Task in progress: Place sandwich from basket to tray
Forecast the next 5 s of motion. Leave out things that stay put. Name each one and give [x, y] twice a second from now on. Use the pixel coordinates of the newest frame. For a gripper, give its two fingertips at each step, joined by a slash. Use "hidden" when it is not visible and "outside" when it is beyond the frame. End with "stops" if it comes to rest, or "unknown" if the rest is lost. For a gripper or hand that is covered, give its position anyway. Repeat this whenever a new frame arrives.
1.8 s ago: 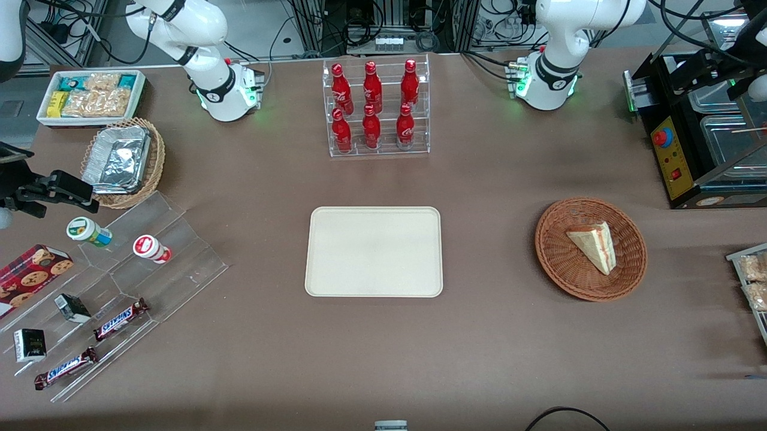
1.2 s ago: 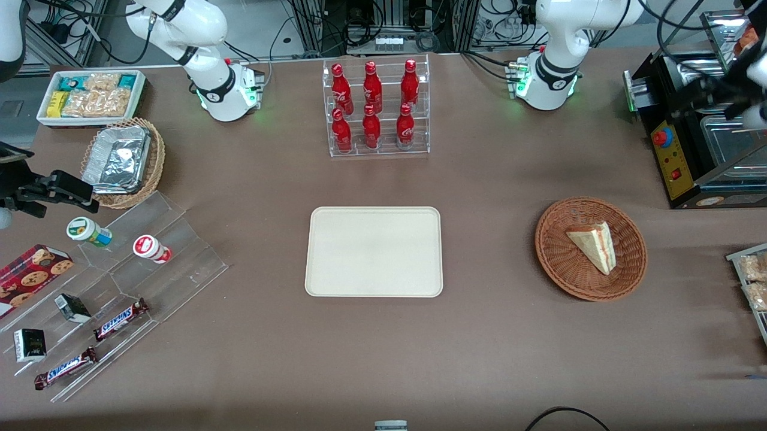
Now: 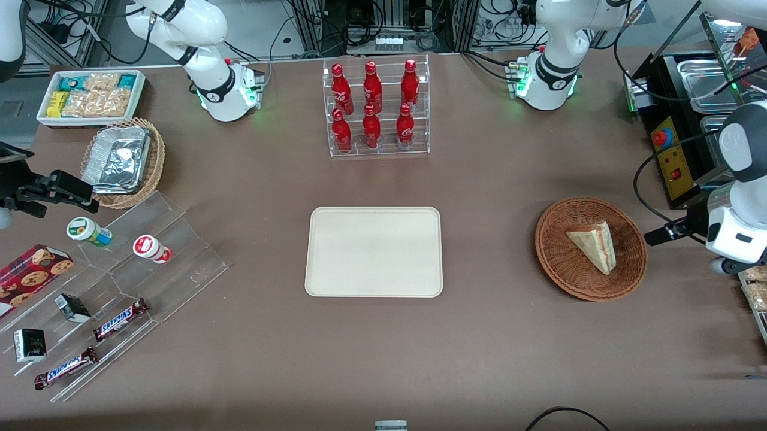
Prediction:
triangular sandwich: [594, 245] [594, 245] [594, 245] [594, 245] [594, 246] [594, 247] [595, 247] [596, 248] [605, 243] [584, 239] [540, 235]
gripper: [649, 239]/[686, 224] [635, 254]/[665, 234] [624, 253]/[648, 230] [615, 253]/[636, 228] [595, 252]/[615, 228] [590, 247]/[609, 224] [587, 245]/[607, 222] [592, 239]/[602, 228] [606, 231]/[611, 226] [590, 221]/[595, 218] [539, 215]/[545, 213]

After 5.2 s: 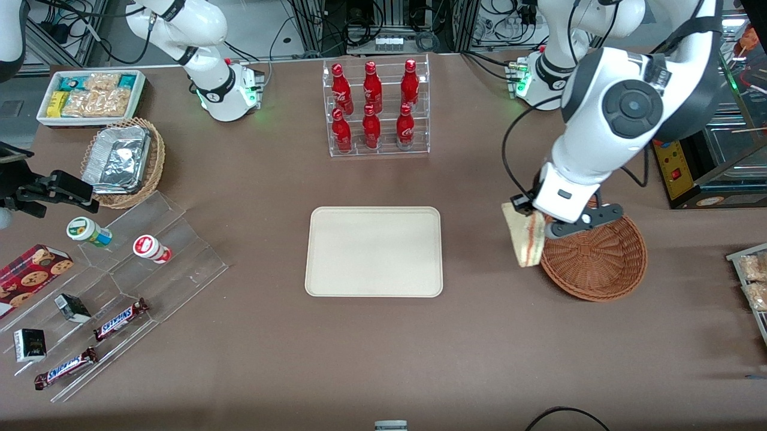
triangular sandwich: [525, 233] [473, 230] [442, 243] [427, 252] [416, 257] [409, 254] stops
gripper: [528, 213]/[534, 211] [474, 206]/[480, 206] [441, 221]/[447, 220] [425, 234]/[430, 233] [413, 240]/[418, 239] [408, 238]/[413, 237] [403, 242]/[416, 240] [418, 237]/[454, 225] [513, 219]/[555, 201] [583, 187]/[629, 173] [648, 145]/[692, 134]

